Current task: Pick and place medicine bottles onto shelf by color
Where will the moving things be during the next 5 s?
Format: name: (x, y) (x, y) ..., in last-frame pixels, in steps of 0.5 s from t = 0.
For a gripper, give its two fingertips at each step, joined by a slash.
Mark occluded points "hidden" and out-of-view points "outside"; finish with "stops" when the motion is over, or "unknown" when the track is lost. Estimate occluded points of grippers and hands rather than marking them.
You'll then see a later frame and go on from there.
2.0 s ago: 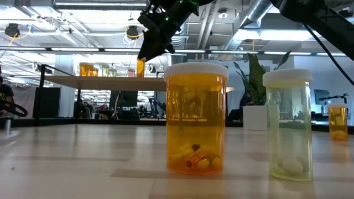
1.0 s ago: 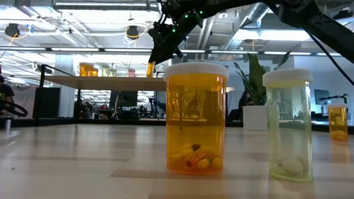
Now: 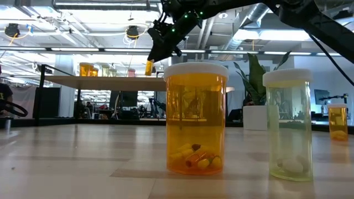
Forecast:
robot's right gripper: (148, 58)/(152, 60) (147, 64)/(152, 65) (148, 64)/(152, 65) (148, 64)/(152, 65) (148, 64)/(152, 65) (148, 64)/(152, 66) (149, 65)/(153, 67) (149, 66)/(154, 67) (149, 66)/(154, 67) (150, 66)/(154, 68) (149, 71)/(154, 72)

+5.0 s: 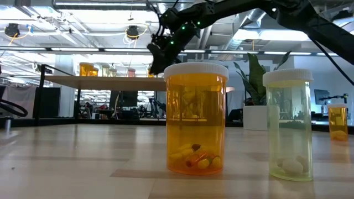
robot's left gripper: outside outside outside outside outside outside outside (117, 3)/outside (122, 4)/outside (121, 0)/outside (121, 0)/outside
robot's right gripper: (149, 71)/(154, 72) (149, 73)/(154, 74) (149, 72)/(155, 74) (156, 73)/(163, 75) (189, 44)/(196, 50) outside/(239, 4) (337, 11)/(339, 26) (329, 60)/(332, 67) (330, 90)/(332, 93) (319, 86)/(325, 92) (332, 106)/(334, 105)

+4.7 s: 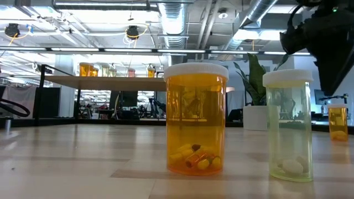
amber bottle with white cap: (338, 122) (338, 122) (338, 122) (330, 114) (281, 83) (217, 44) (180, 37) (162, 51) (157, 59) (157, 63) (161, 66)
robot's left gripper: (121, 0)/outside (121, 0)/outside (121, 1)/outside (121, 1)/outside (121, 1)/outside (120, 1)/outside (105, 10)/(114, 8) (96, 3)/(103, 1) outside stops
robot's right gripper: (323, 89)/(328, 94) (336, 115)/(336, 112) (340, 121)/(338, 117) (340, 120)/(338, 118) (296, 85)/(295, 87) (214, 32)/(217, 39) (178, 32)/(183, 38) (158, 46)/(164, 50) (151, 51)/(157, 55) (150, 59)/(156, 62) (155, 61)/(161, 64)

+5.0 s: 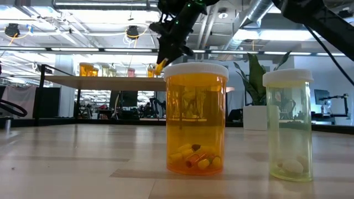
amber bottle with white cap: (161, 66) (162, 67) (160, 71) (160, 97) (164, 111) (164, 111) (165, 117) (168, 125) (169, 125) stops
robot's left gripper: outside outside (91, 5)/(98, 3) (91, 7)/(99, 4) (92, 2)/outside (93, 2)/outside (92, 2)/outside (92, 2)/outside (92, 2)/outside (92, 2)/outside (89, 4)/outside
robot's right gripper: (155, 61)/(161, 64) (157, 60)/(163, 64) (159, 65)/(165, 70) (155, 90)/(164, 94) (157, 105)/(166, 107) (160, 105)/(169, 107) (162, 106)/(172, 108) (163, 119)/(174, 120) (163, 120)/(175, 121) (174, 100)/(189, 101) (198, 50)/(203, 58)

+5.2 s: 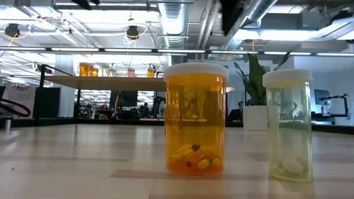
robot's left gripper: (92, 9)/(98, 4) (126, 20)/(133, 9) (186, 6)/outside outside outside outside outside outside outside stops
robot's right gripper: (217, 31)/(220, 38) (287, 53)/(292, 58) (313, 39)/(310, 52) (345, 31)/(332, 50) outside outside outside outside outside outside outside

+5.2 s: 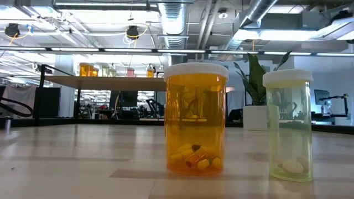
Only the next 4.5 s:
pink pill bottle: hidden hidden (326, 67) (236, 69) (201, 103) (196, 115) (195, 115) (196, 116) (199, 117) (199, 120)
robot's left gripper: outside outside outside (160, 23)/(170, 5) (151, 30)/(160, 14) (156, 35)/(166, 22) (157, 37)/(168, 24) stops
robot's right gripper: outside outside outside/(340, 79) (241, 59)/(238, 69) (202, 98)/(204, 101) (193, 114)/(196, 115) (192, 114)/(196, 115) (193, 114)/(198, 115) (199, 115)/(204, 117) (194, 112)/(200, 115)

